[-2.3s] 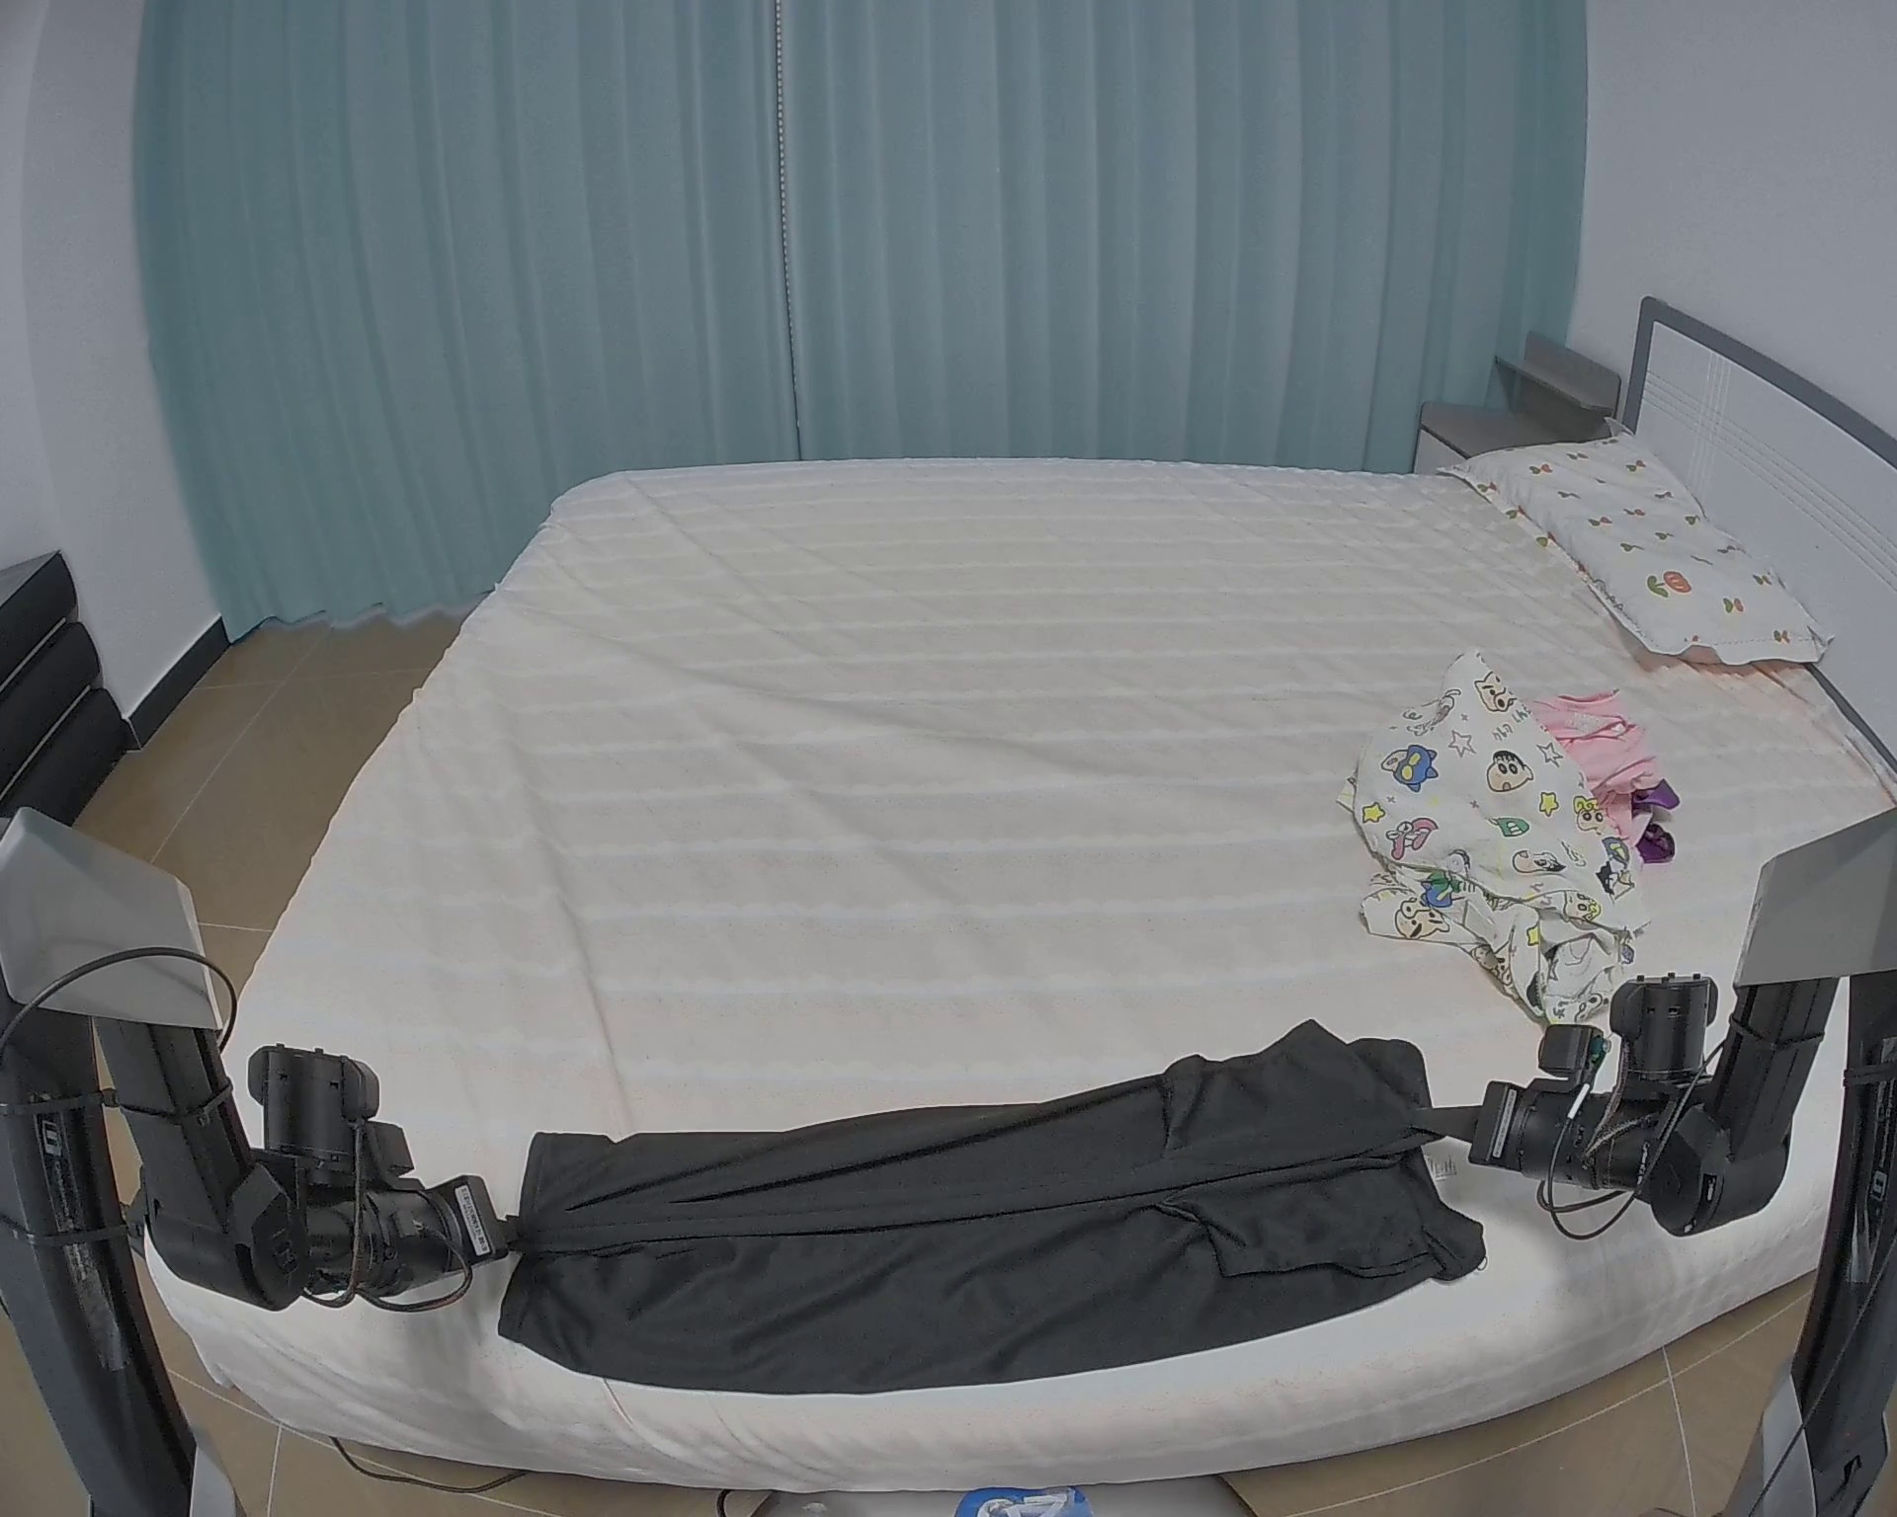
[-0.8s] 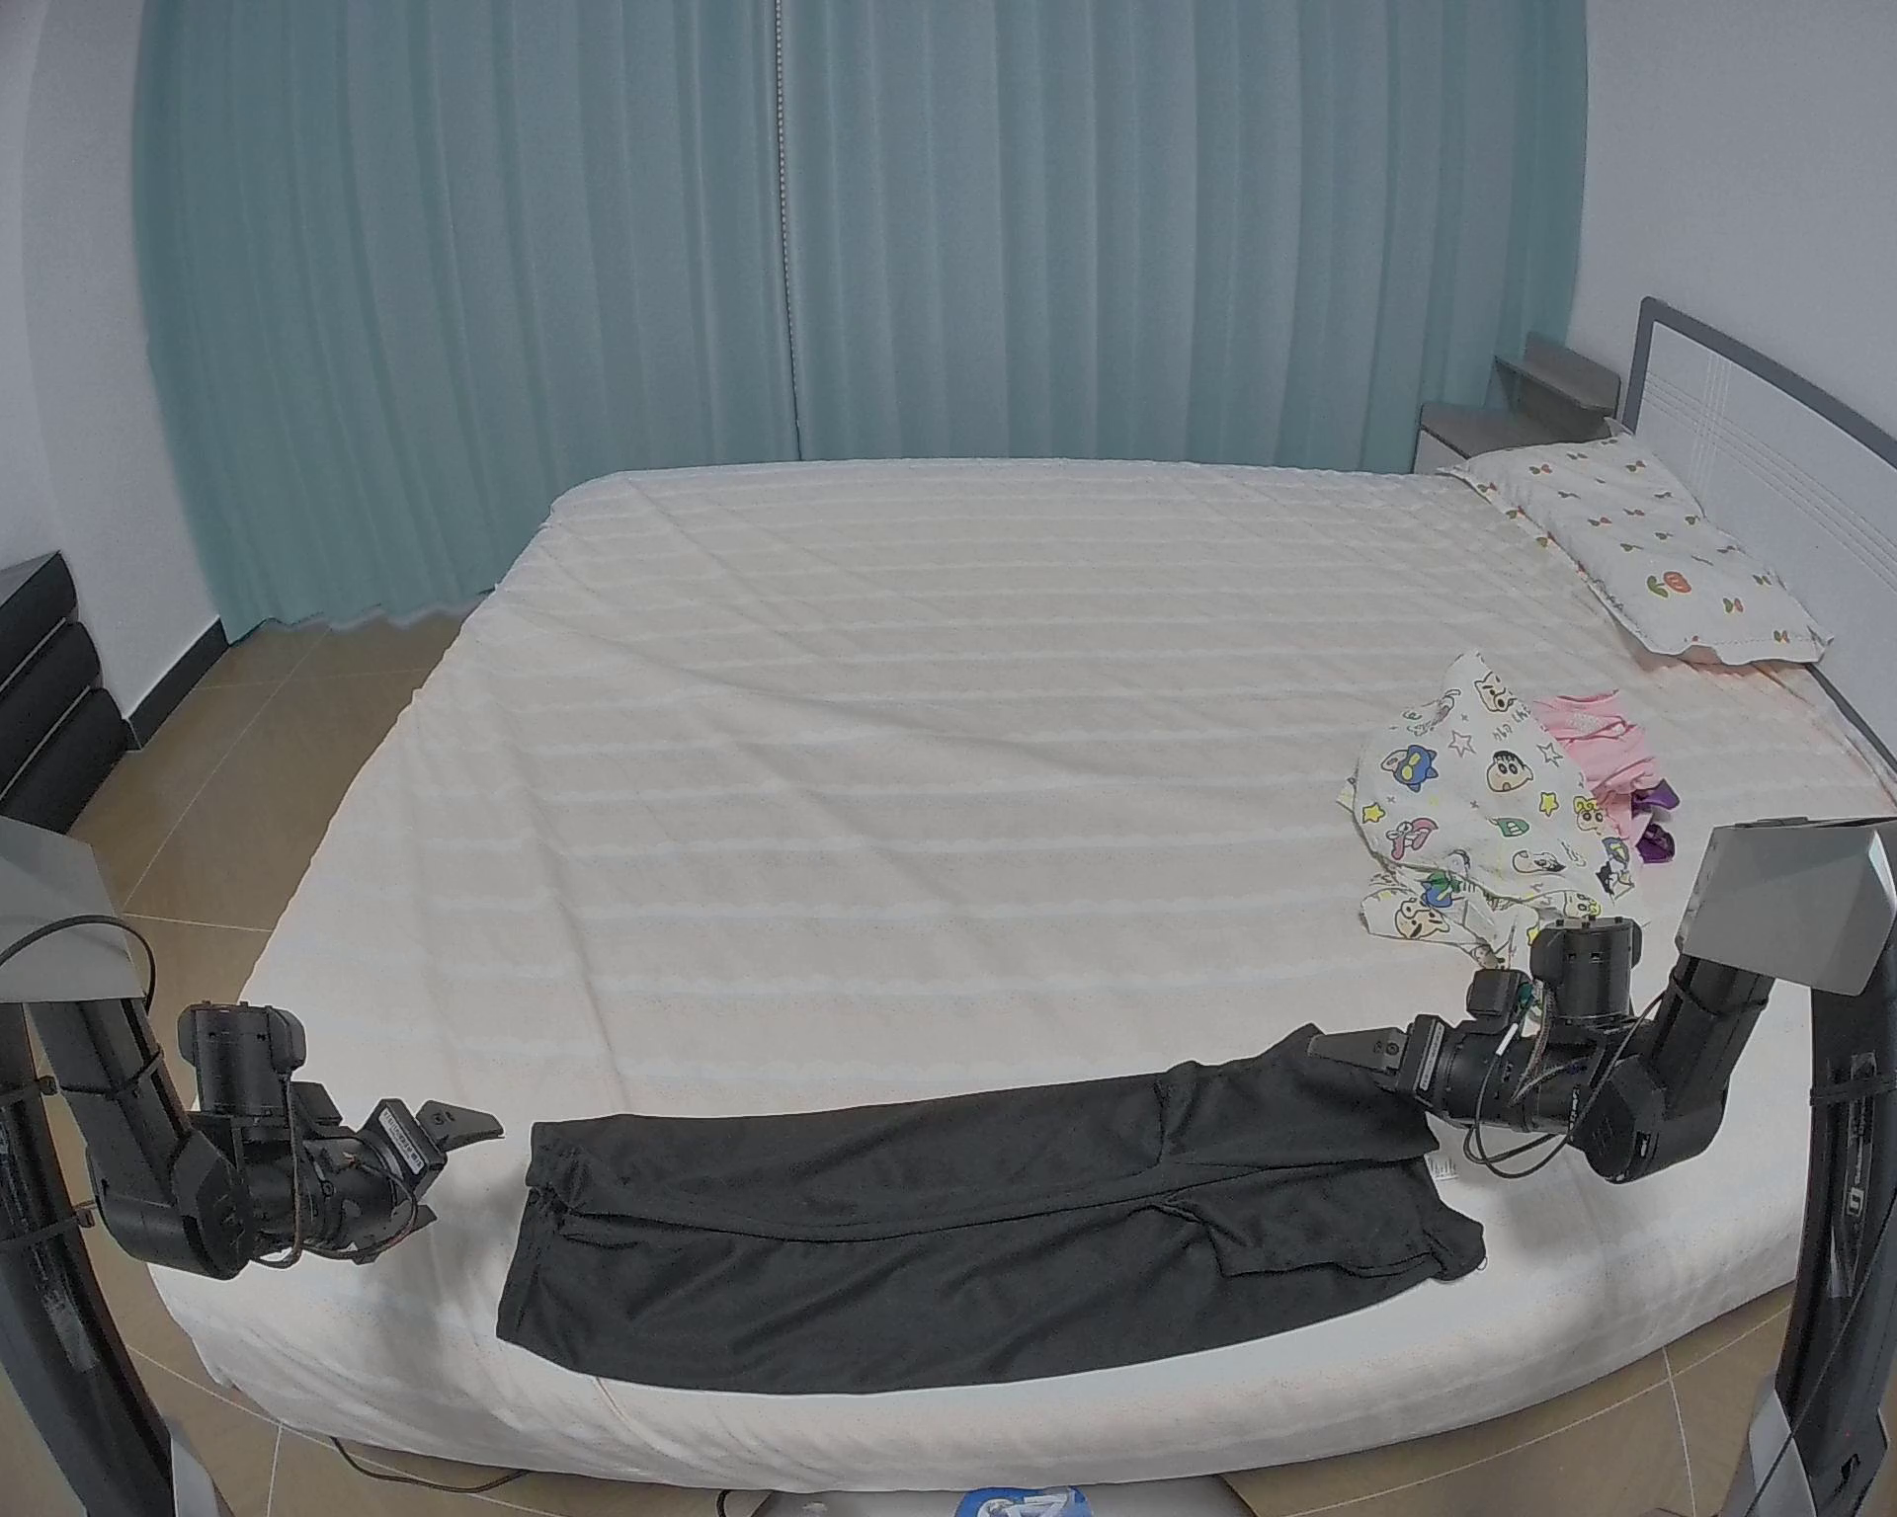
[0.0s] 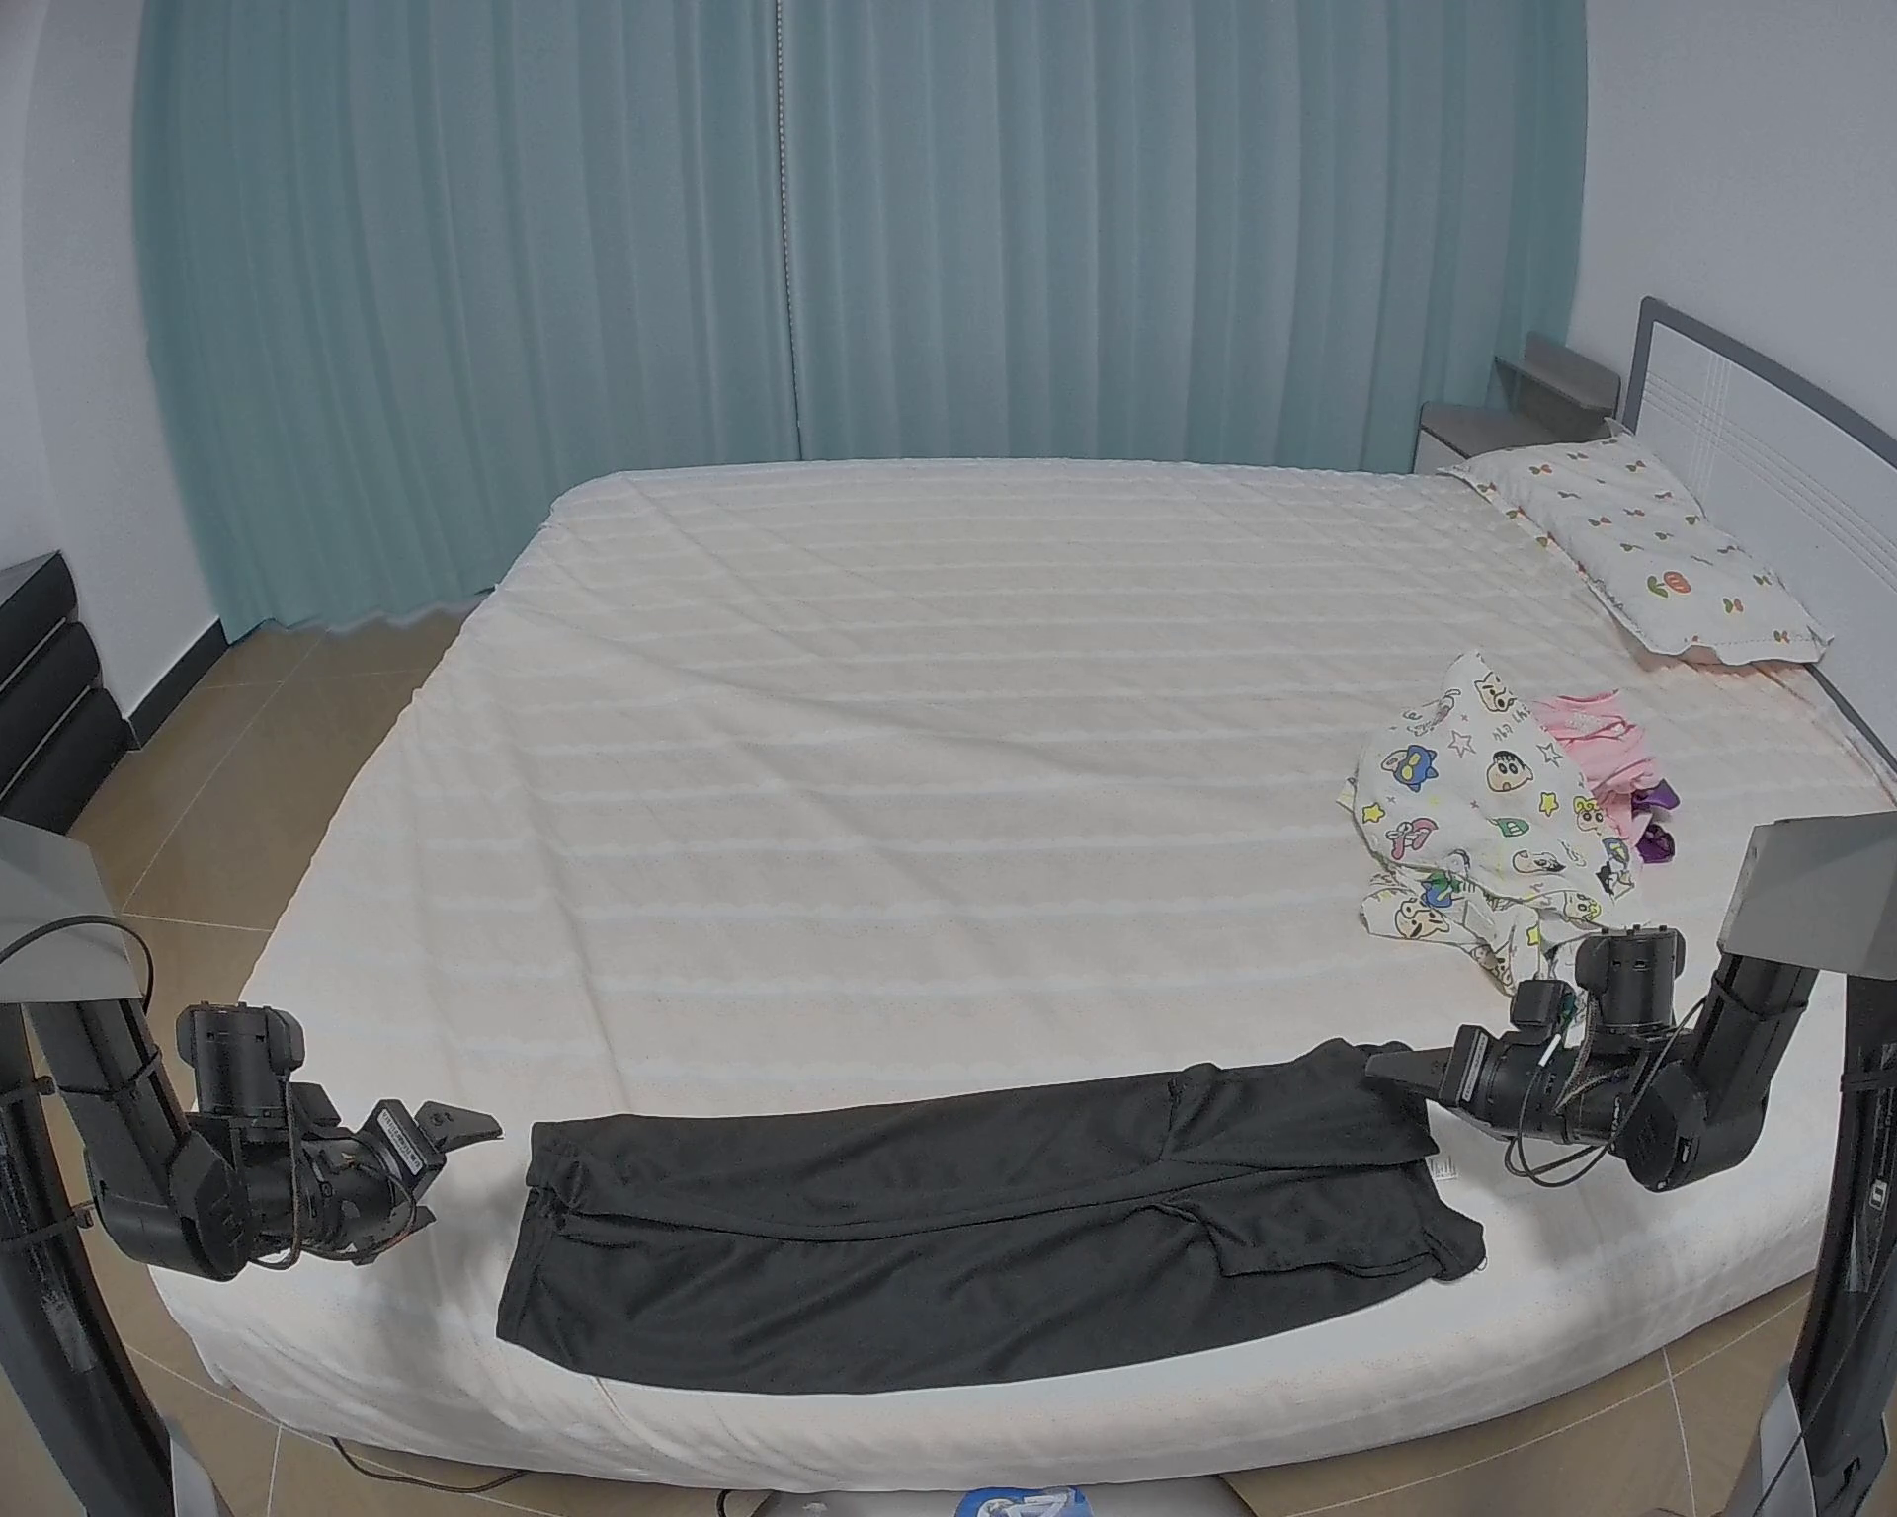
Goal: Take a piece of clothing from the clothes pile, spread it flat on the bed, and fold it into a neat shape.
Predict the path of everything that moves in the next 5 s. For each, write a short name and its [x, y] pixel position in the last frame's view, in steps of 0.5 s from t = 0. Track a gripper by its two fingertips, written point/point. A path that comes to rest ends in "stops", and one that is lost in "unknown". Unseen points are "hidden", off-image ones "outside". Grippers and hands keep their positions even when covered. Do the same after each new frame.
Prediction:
robot's left gripper: [431, 1208]/[496, 1124] [477, 1166]/[542, 1066] [523, 1194]/[607, 1110] [529, 1216]/[535, 1212] [500, 1255]/[569, 1204] [445, 1145]/[535, 1059] [516, 1134]/[612, 1065] [551, 1143]/[584, 1120] [540, 1116]/[545, 1111] [524, 1104]/[544, 1079] [487, 1117]/[561, 1023]
robot's right gripper: [1369, 1049]/[1411, 1075] [1381, 1030]/[1447, 1082] [1381, 1045]/[1448, 1101] [1384, 1048]/[1452, 1103] [1382, 1056]/[1452, 1111] [1363, 1057]/[1429, 1124] stops

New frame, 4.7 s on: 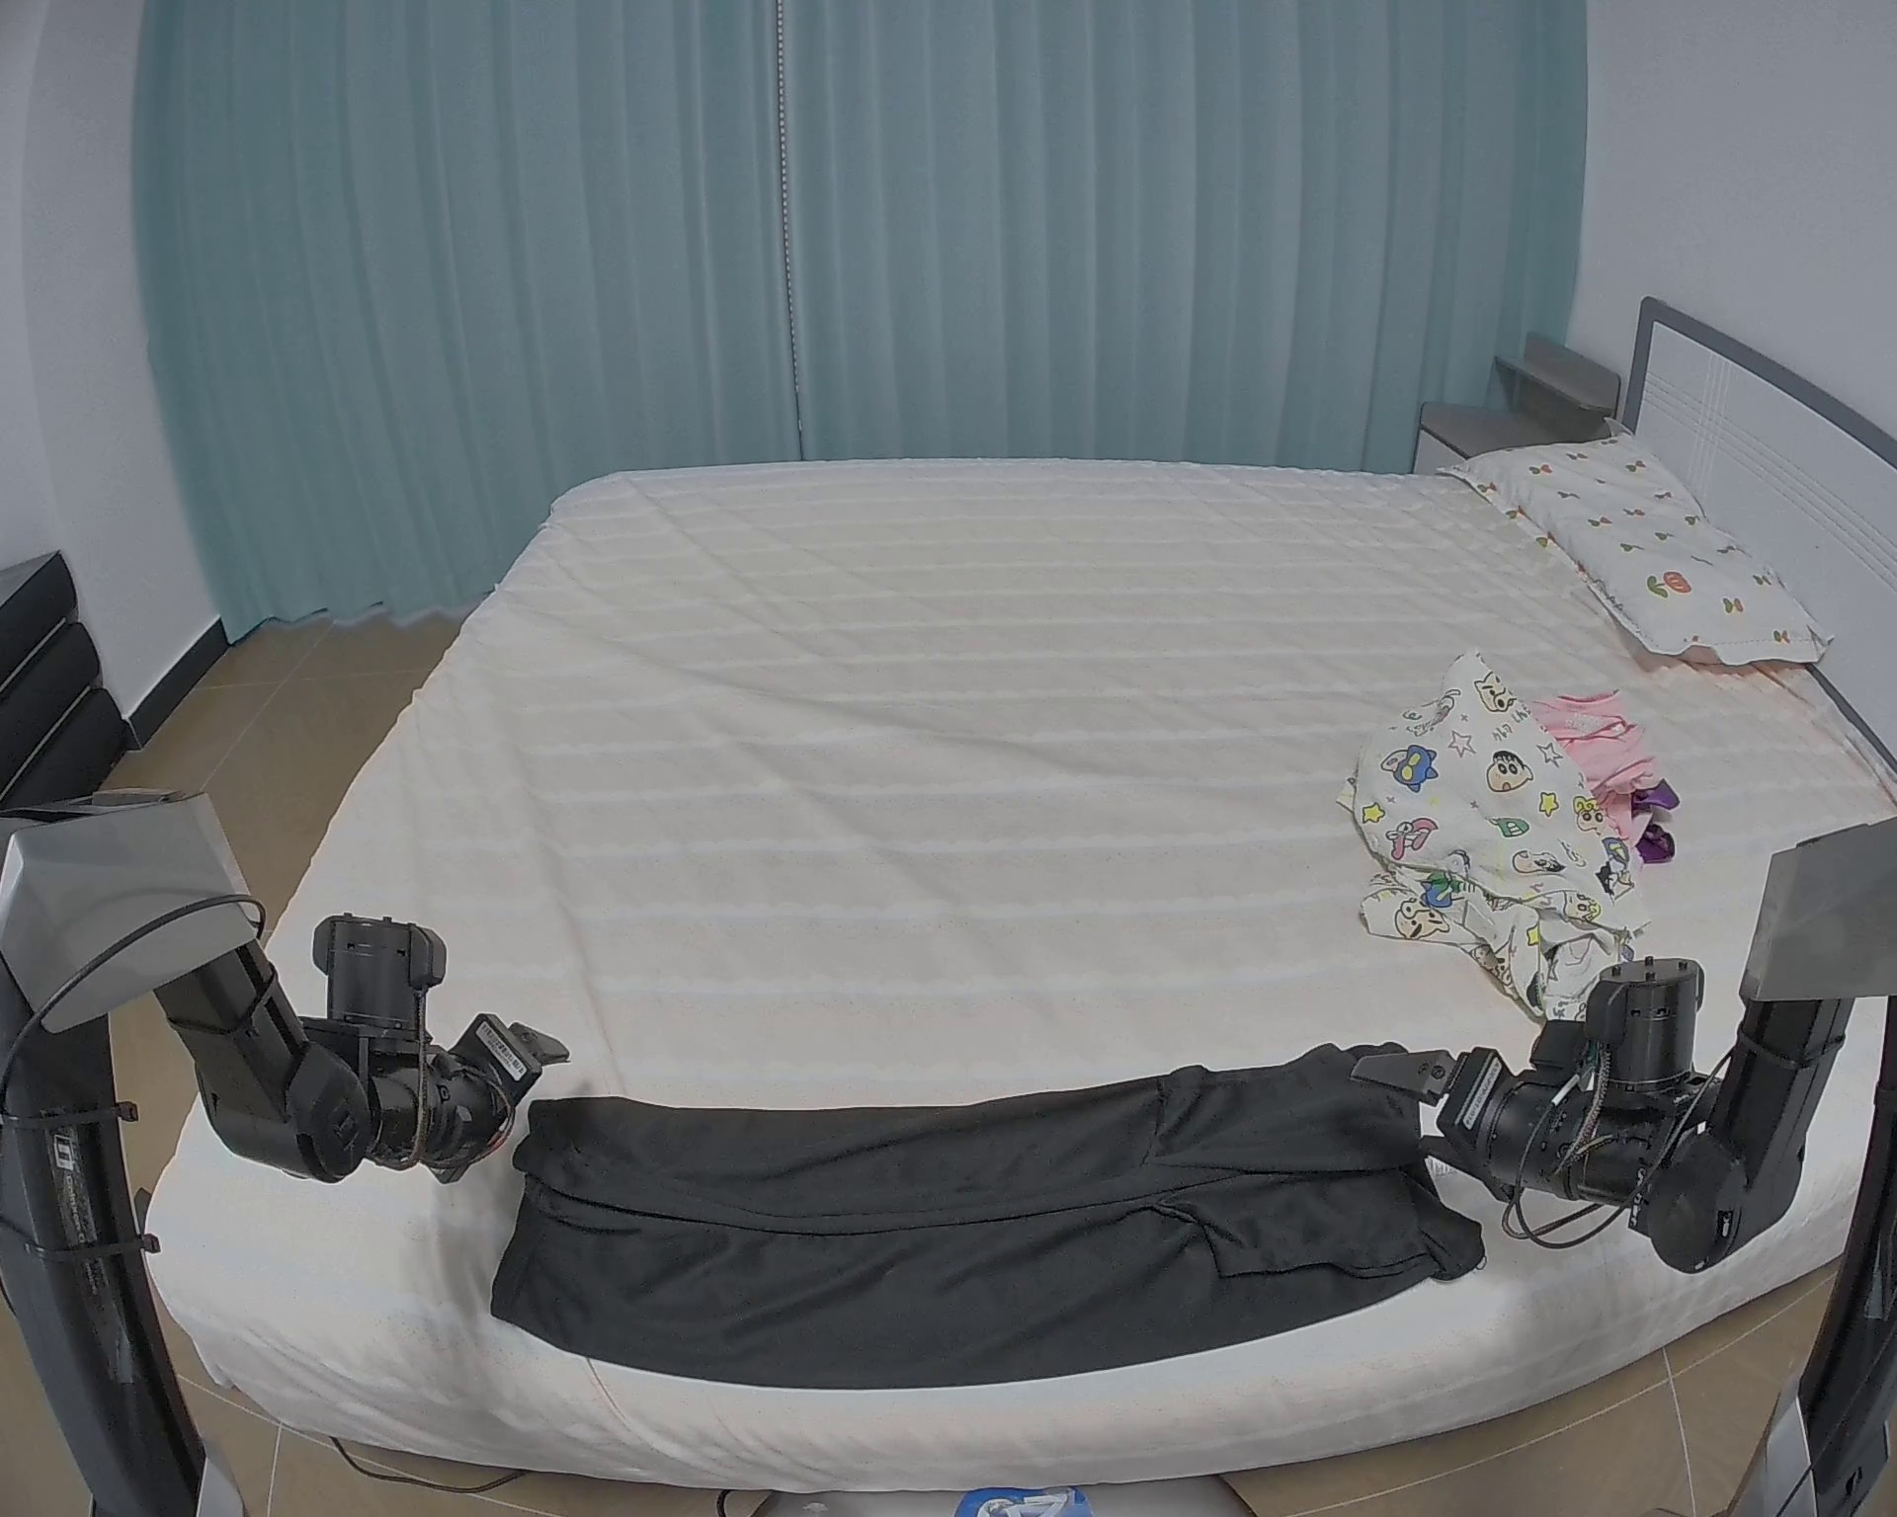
black garment: [987, 1221] [987, 1221] [987, 1221] [987, 1216] [987, 1191] [987, 1166] stops
robot's left gripper: [500, 1135]/[569, 1050] [481, 1130]/[560, 1039] [500, 1228]/[578, 1131] [505, 1238]/[583, 1142] [507, 1239]/[585, 1144] [507, 1251]/[590, 1160] [521, 1284]/[617, 1207] [516, 1265]/[609, 1187] [522, 1247]/[528, 1243] [507, 1283]/[514, 1279] [479, 1301]/[551, 1261]
robot's right gripper: [1363, 1062]/[1426, 1134] [1368, 1065]/[1429, 1135] [1365, 1077]/[1427, 1147] [1363, 1084]/[1425, 1153] [1361, 1085]/[1424, 1154] [1354, 1092]/[1418, 1160] [1346, 1096]/[1410, 1161] [1344, 1100]/[1408, 1165] [1345, 1101]/[1410, 1167] [1346, 1102]/[1411, 1167] [1362, 1108]/[1427, 1175]

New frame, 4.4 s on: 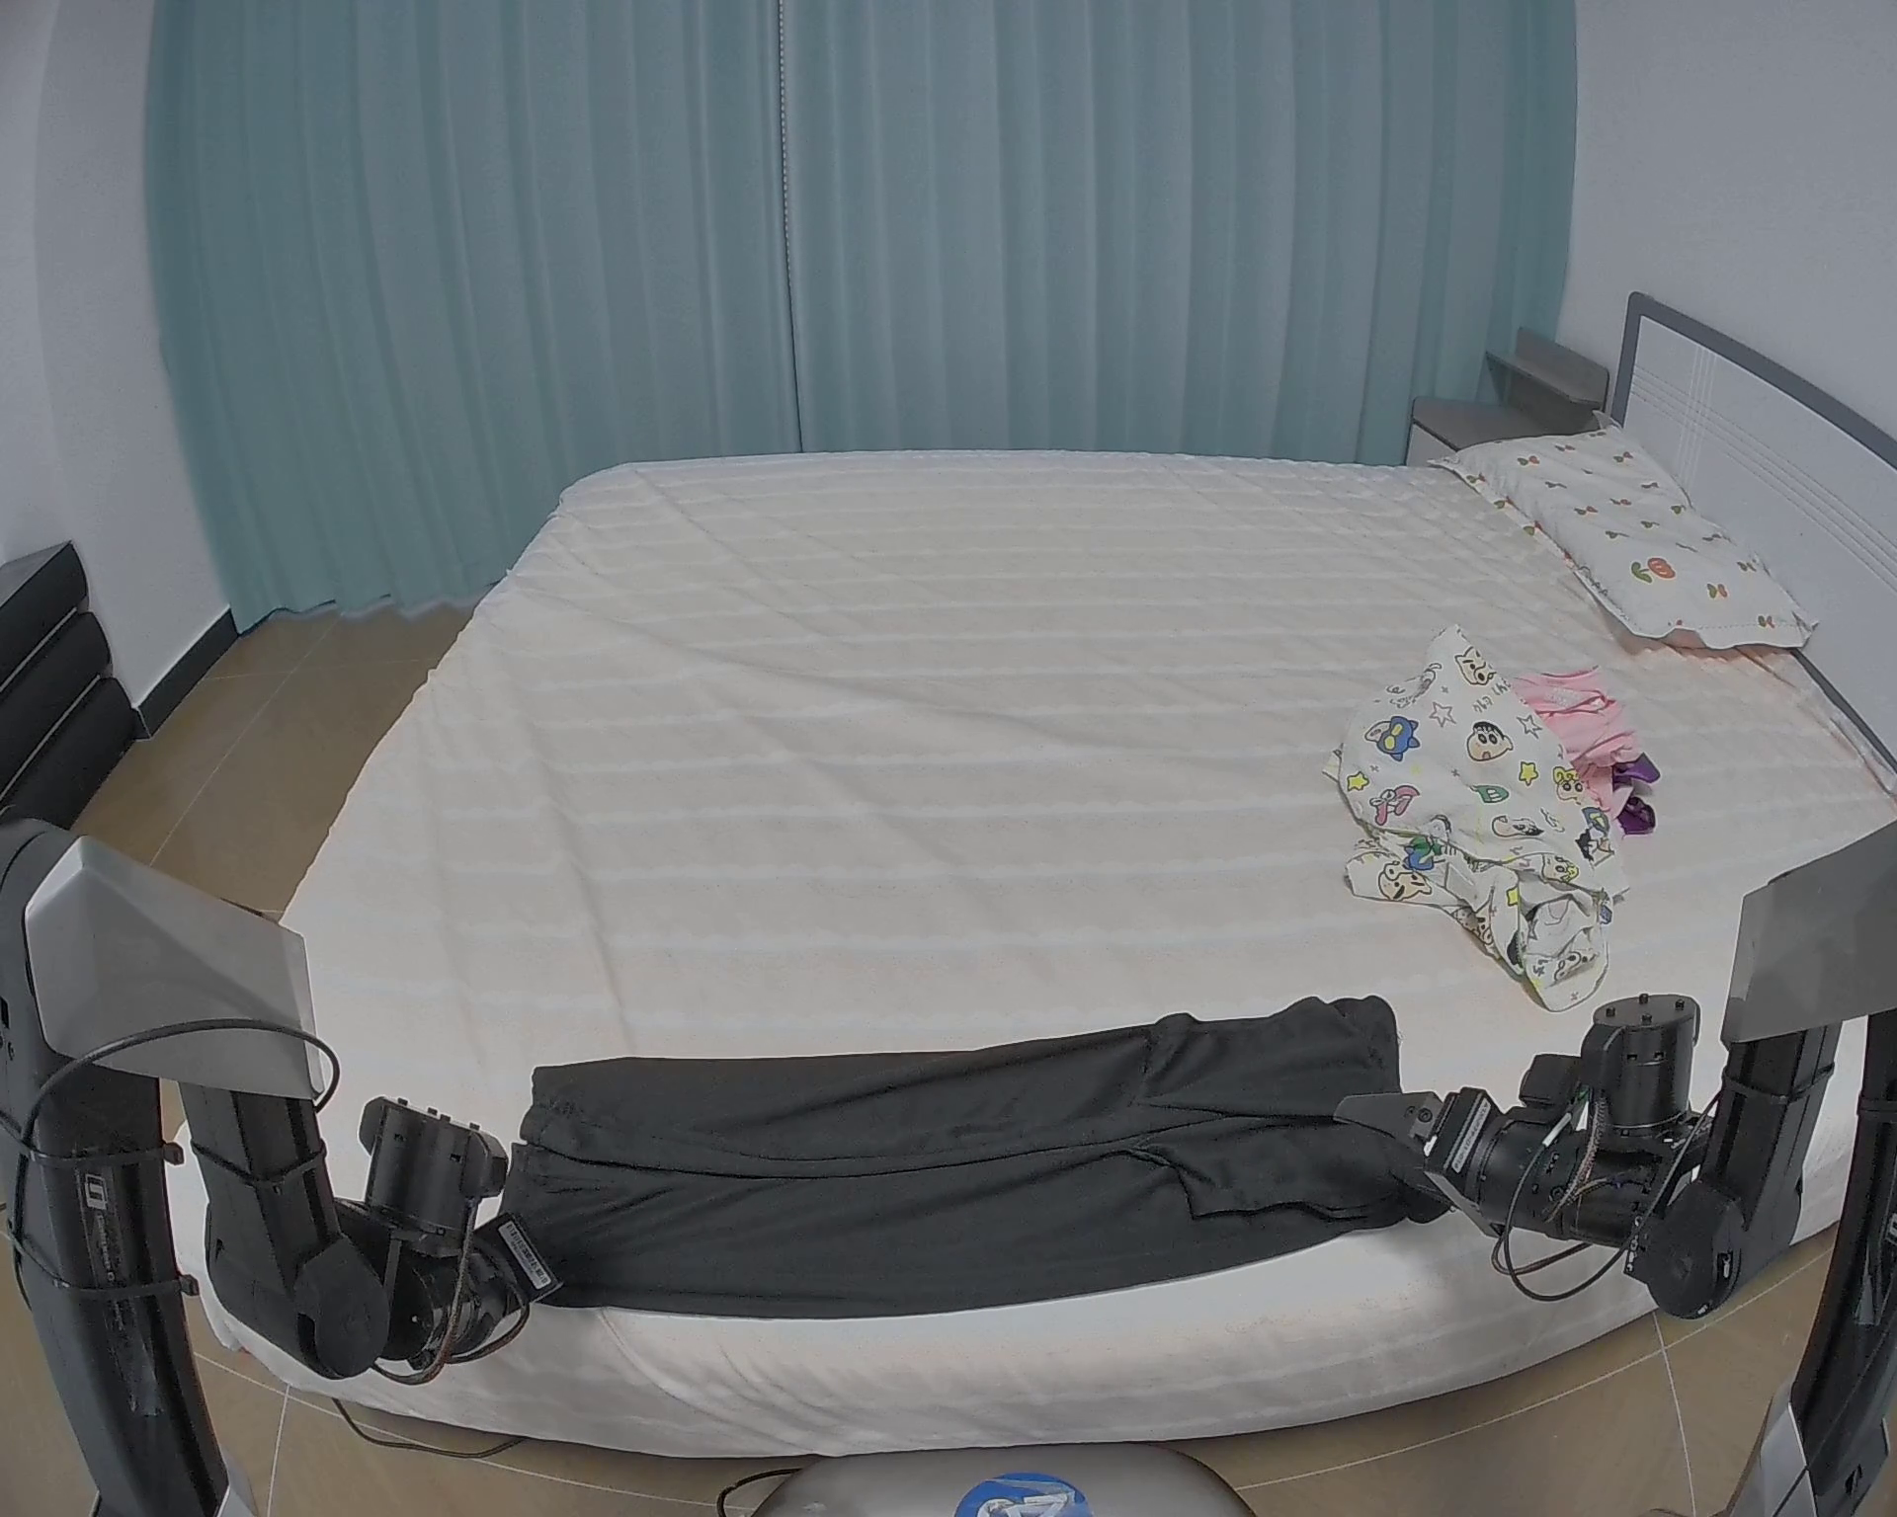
robot's left gripper: [507, 1280]/[513, 1276] [496, 1293]/[527, 1276] [471, 1308]/[575, 1245] [474, 1308]/[578, 1246] [475, 1306]/[579, 1243] [474, 1310]/[579, 1248] [467, 1298]/[567, 1232] [451, 1197]/[534, 1103] [556, 1167]/[637, 1061] [569, 1177]/[649, 1079] [580, 1159]/[584, 1154]
robot's right gripper: [1346, 1101]/[1411, 1166] [1357, 1105]/[1422, 1171] [1381, 1120]/[1450, 1189] [1382, 1145]/[1451, 1212] [1379, 1164]/[1408, 1188] [1408, 1205]/[1414, 1210] [1408, 1220]/[1431, 1237] [1392, 1172]/[1469, 1234] [1404, 1156]/[1478, 1221] [1402, 1158]/[1477, 1223] [1409, 1143]/[1481, 1210]

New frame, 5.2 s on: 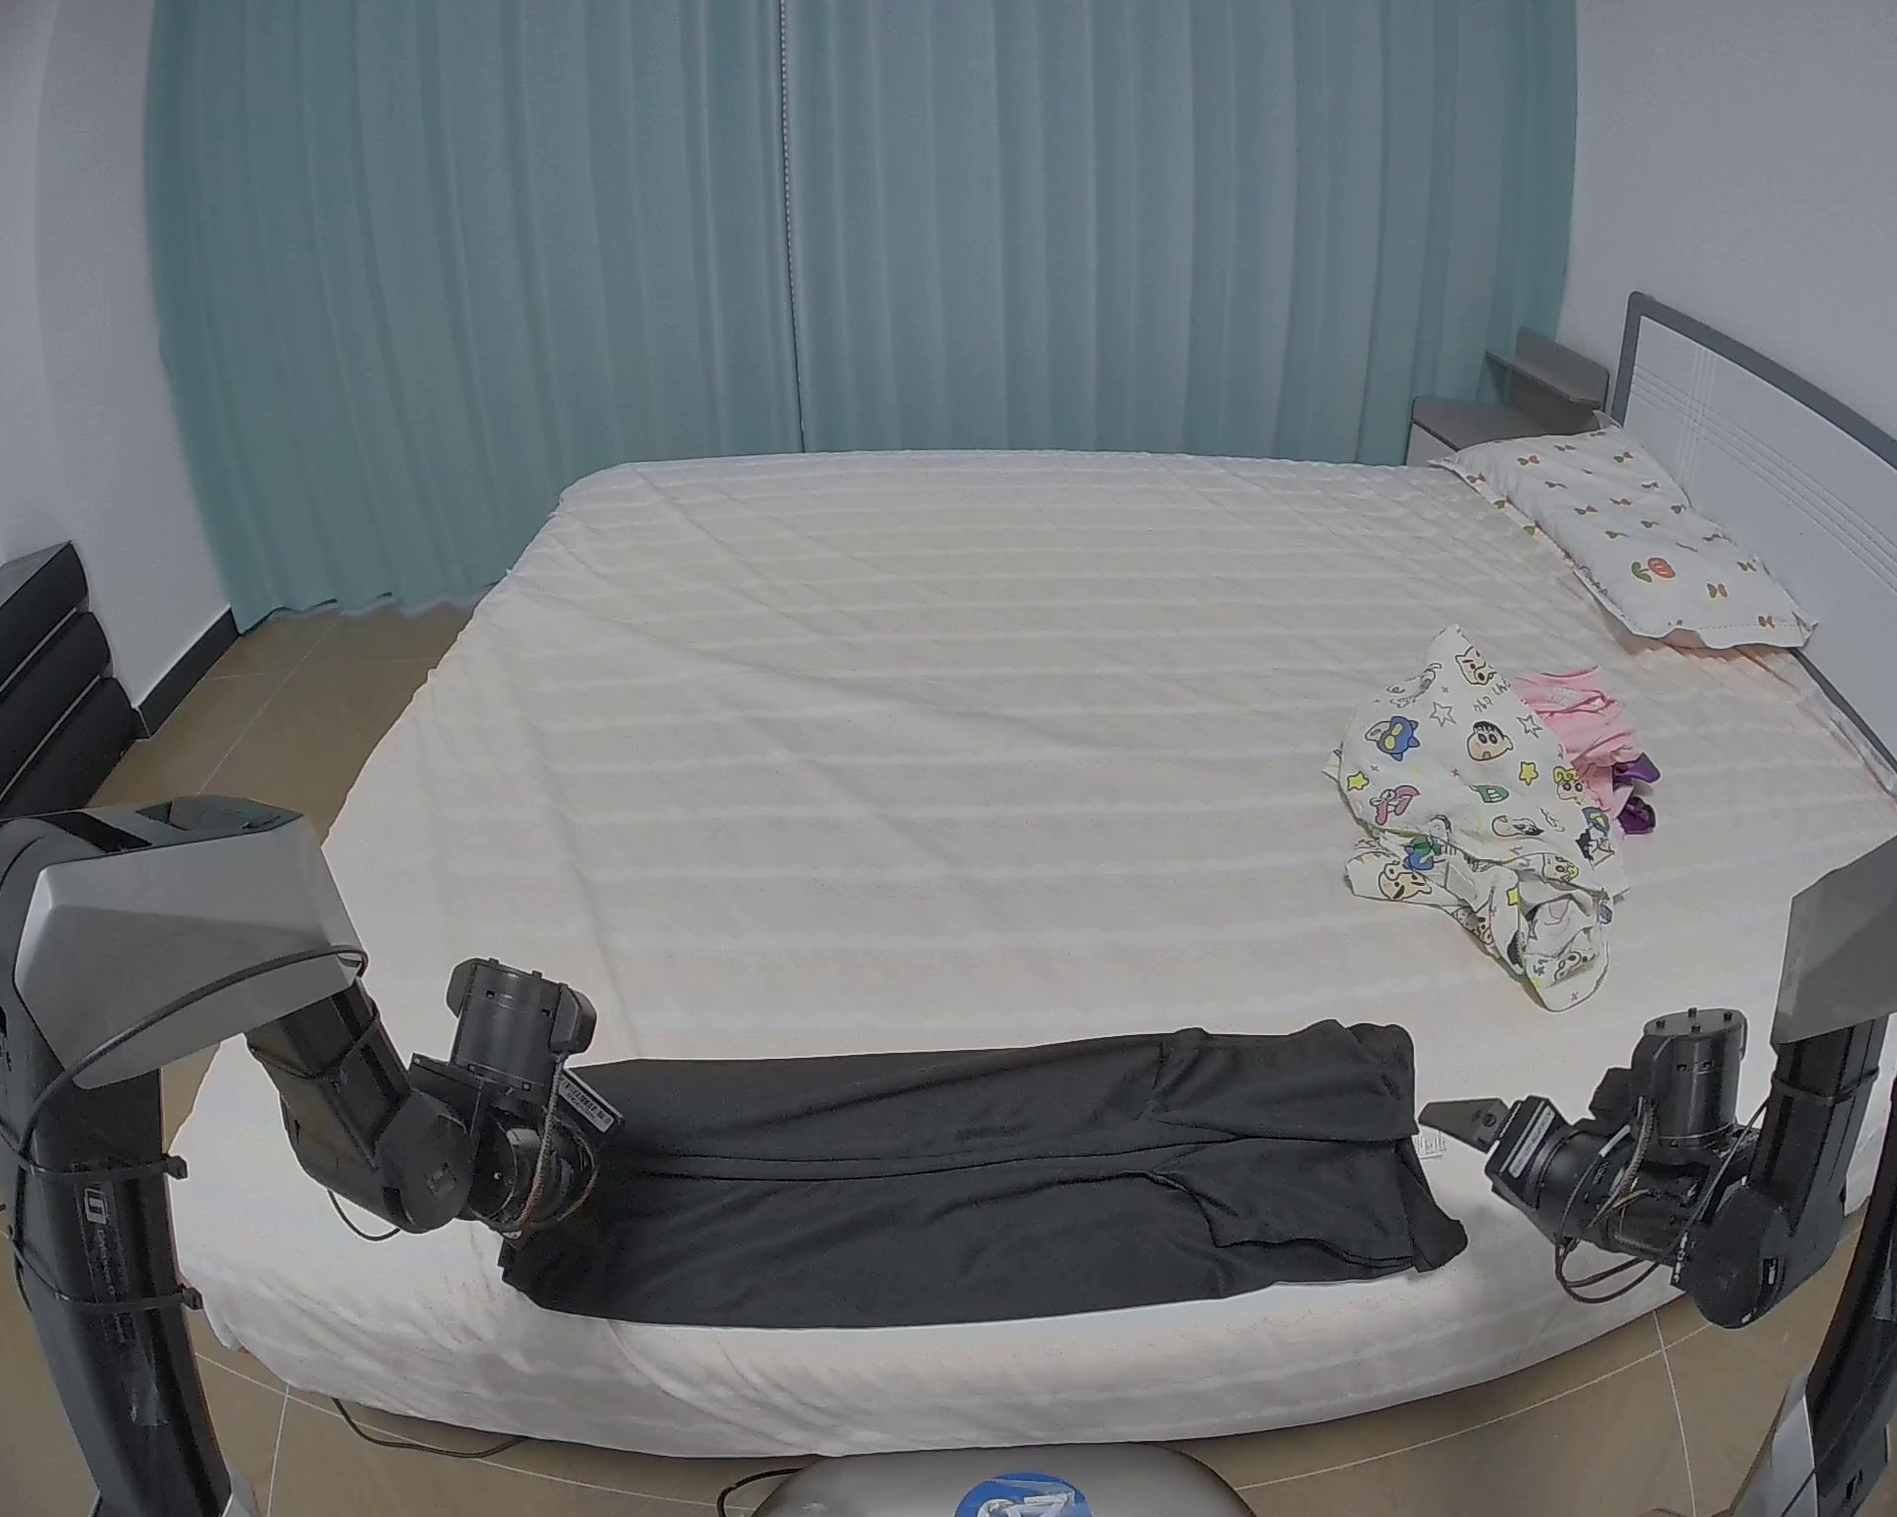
robot's left gripper: [578, 1155]/[583, 1149] [576, 1131]/[580, 1125] [568, 1104]/[572, 1097] [564, 1101]/[568, 1094] [560, 1100]/[564, 1093] [565, 1098]/[569, 1092] [534, 1164]/[582, 1094] [480, 1136]/[560, 1037] [511, 1120]/[591, 1028] [540, 1090]/[545, 1085] [497, 1023]/[502, 1017]
robot's right gripper: [1441, 1094]/[1508, 1167] [1381, 1045]/[1440, 1131] [1298, 1041]/[1364, 1138] [1309, 1069]/[1335, 1104] [1329, 1081]/[1332, 1086] [1326, 1032]/[1329, 1037] [1328, 1036]/[1332, 1041] [1329, 1041]/[1333, 1046] [1330, 1042]/[1333, 1047] [1332, 1048]/[1335, 1053] [1343, 987]/[1346, 992]

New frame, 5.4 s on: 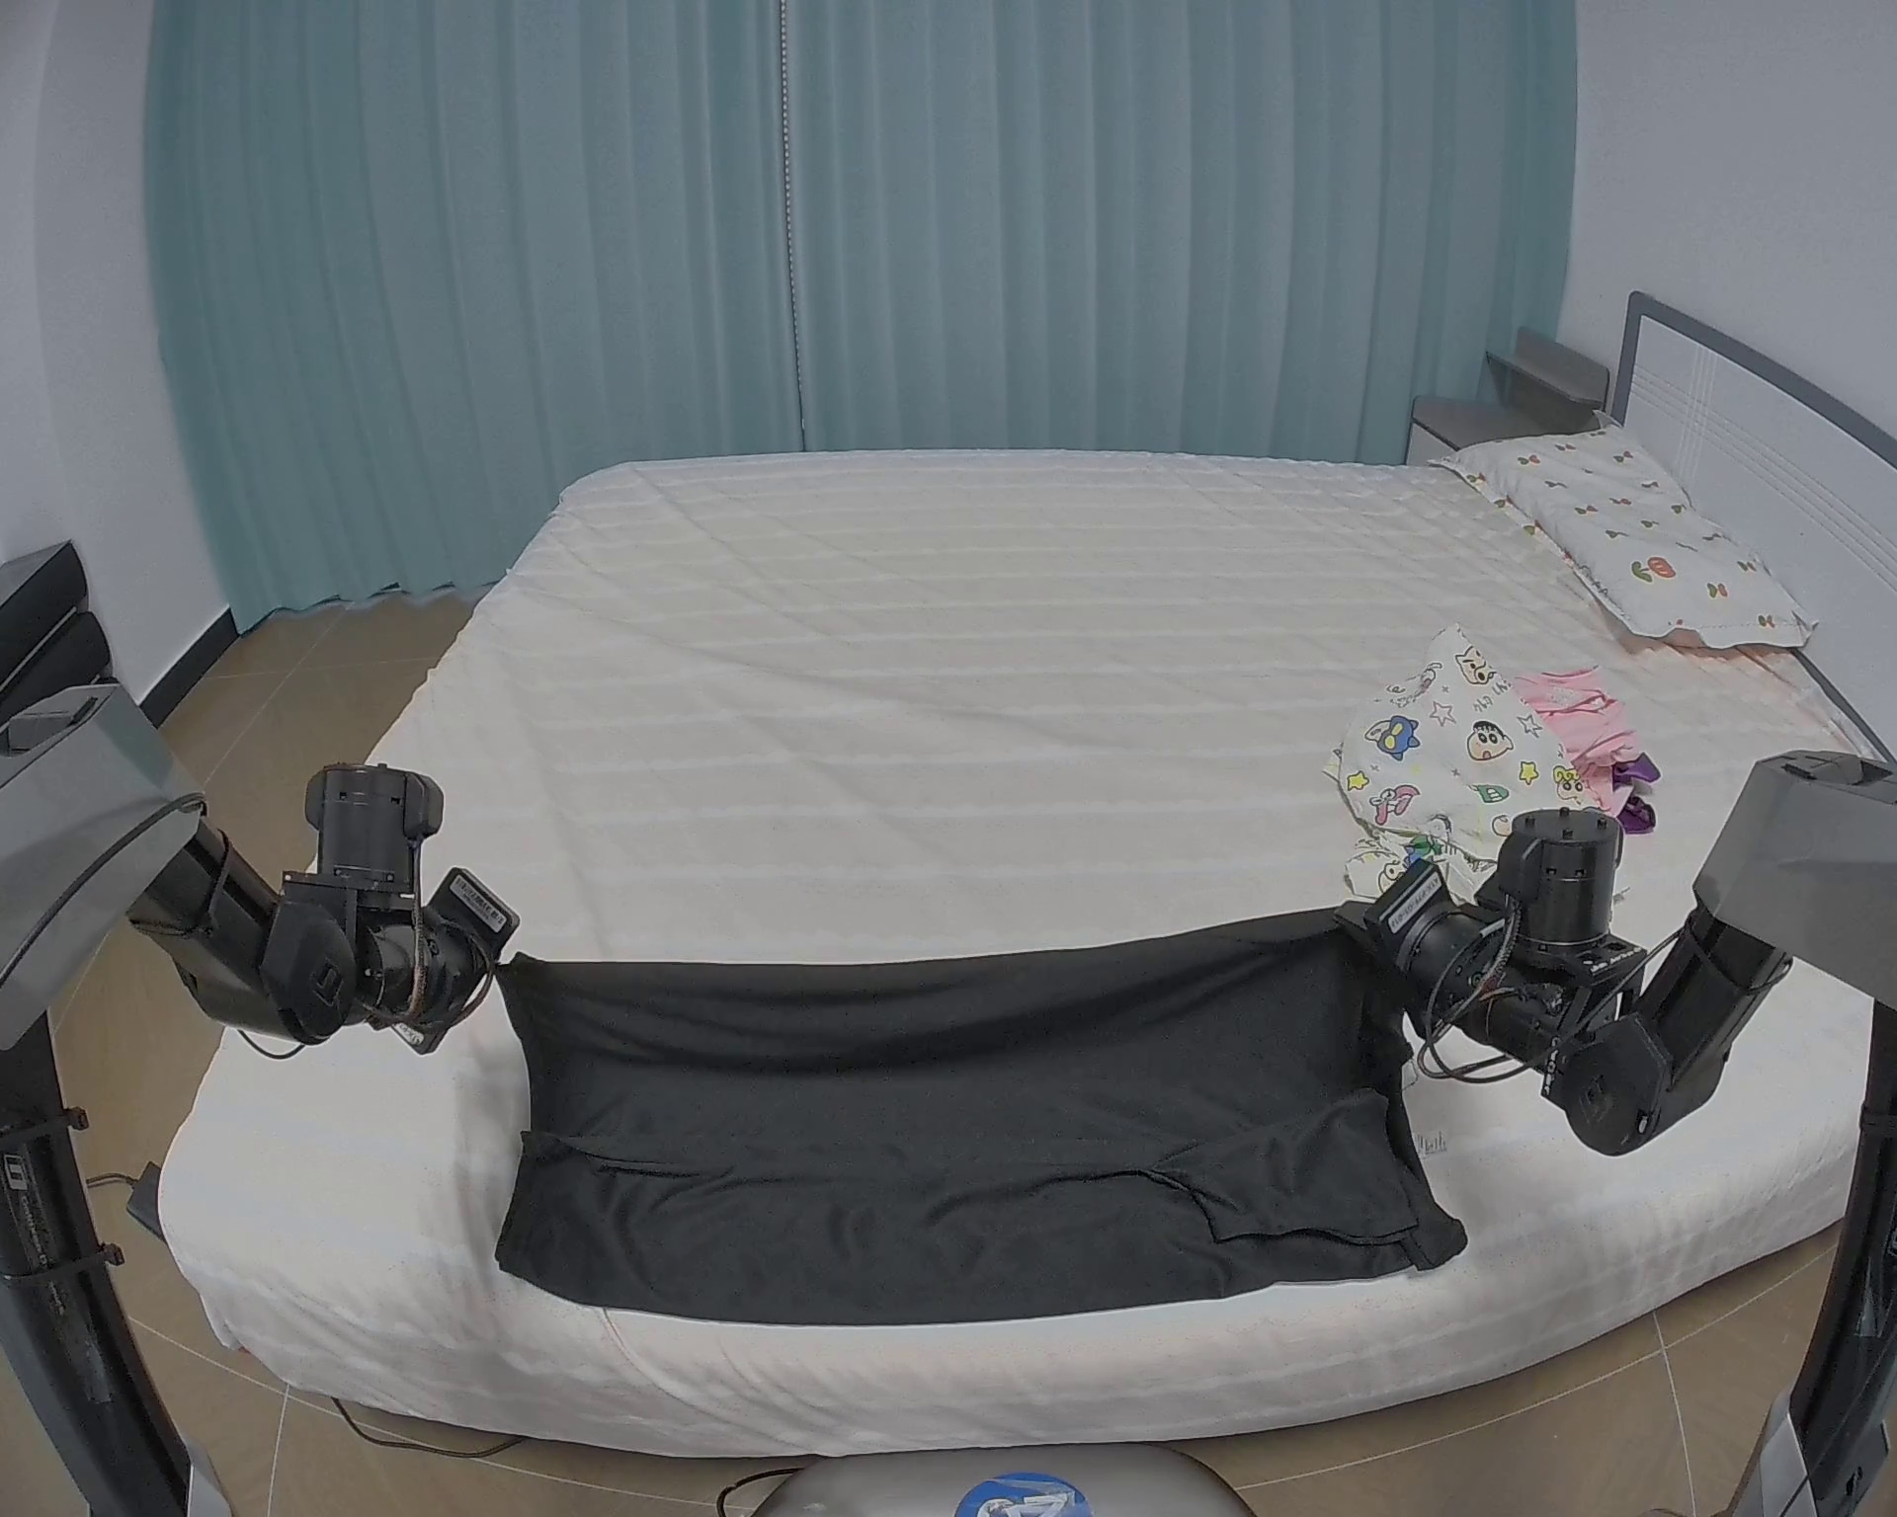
black garment: [972, 1126] [975, 1141] [978, 1156] stops
robot's left gripper: [491, 953]/[495, 948] [496, 932]/[500, 926] [495, 1007]/[500, 1002] [509, 1100]/[514, 1095] [511, 1138]/[532, 1119] [446, 1155]/[539, 1073] [433, 1085]/[528, 994] [510, 1157]/[618, 1090] [472, 1203]/[578, 1141] [449, 1143]/[553, 1072] [493, 1129]/[608, 1110]
robot's right gripper: [1347, 895]/[1350, 901] [1343, 880]/[1346, 885] [1344, 979]/[1348, 983] [1327, 1059]/[1332, 1062] [1315, 1074]/[1335, 1086] [1351, 1011]/[1425, 1076] [1398, 997]/[1451, 1083] [1406, 1018]/[1458, 1108] stops

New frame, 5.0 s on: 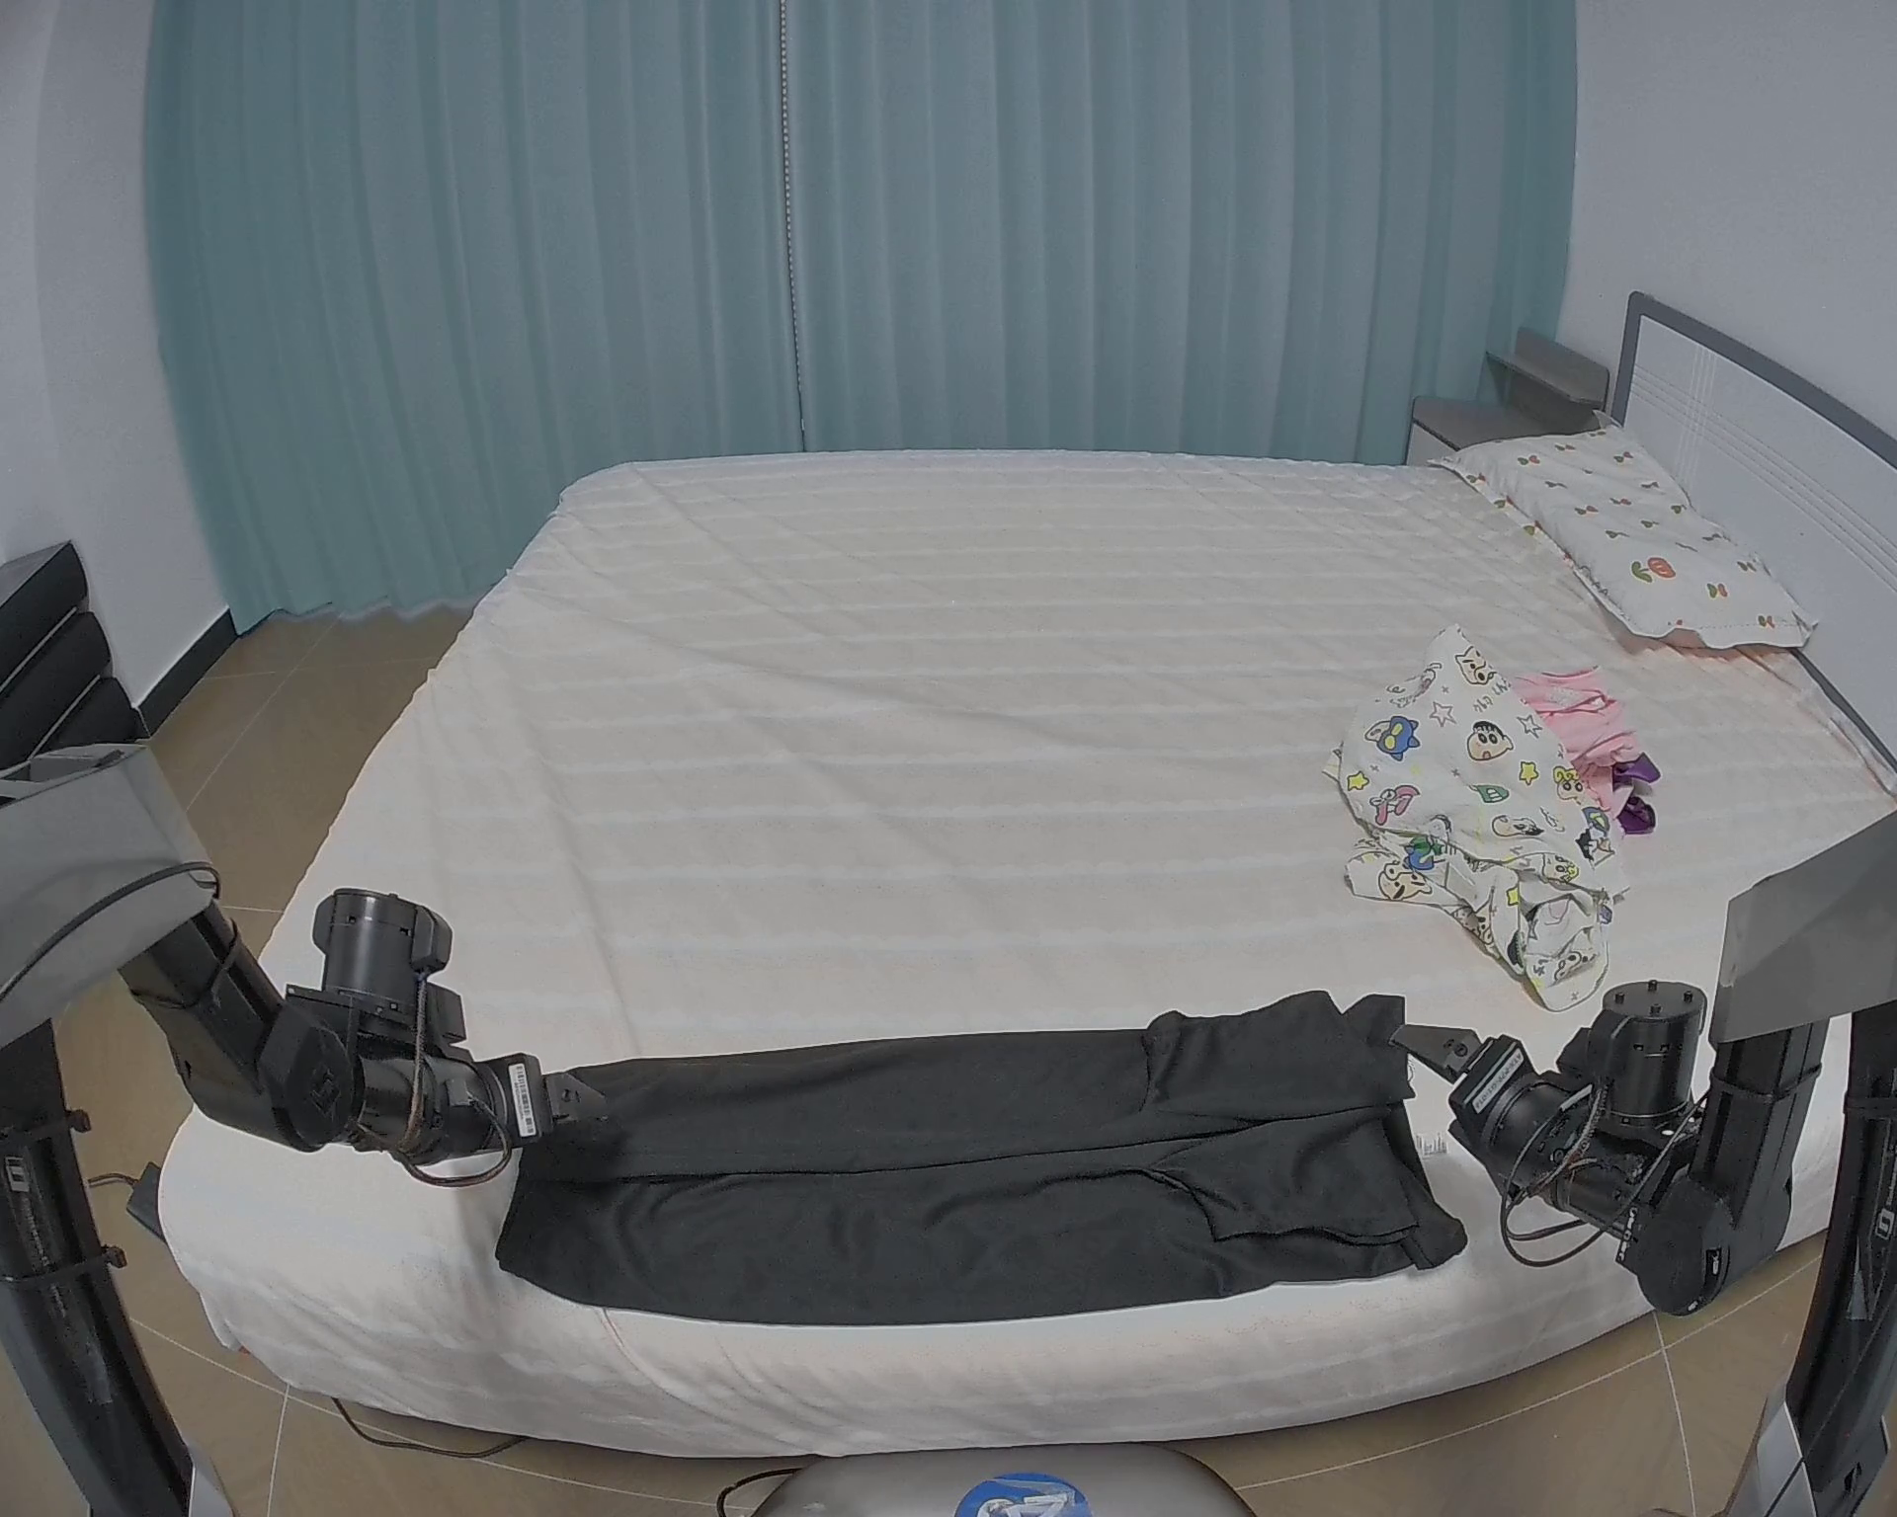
black garment: [981, 1164] [981, 1164] [975, 1164] [964, 1164] [961, 1163] [962, 1161] [963, 1159] [963, 1123] [980, 1112] [956, 1109] [882, 1110]
robot's left gripper: [493, 1129]/[608, 1110] [539, 1163]/[652, 1157] [580, 1151]/[592, 1150] [549, 1112]/[560, 1111] [534, 1113]/[546, 1112] [581, 1102]/[594, 1102] [611, 1100]/[625, 1099] [619, 1044]/[633, 1042] [662, 1026]/[676, 1023] [716, 1010]/[729, 1007] [793, 1003]/[807, 999]

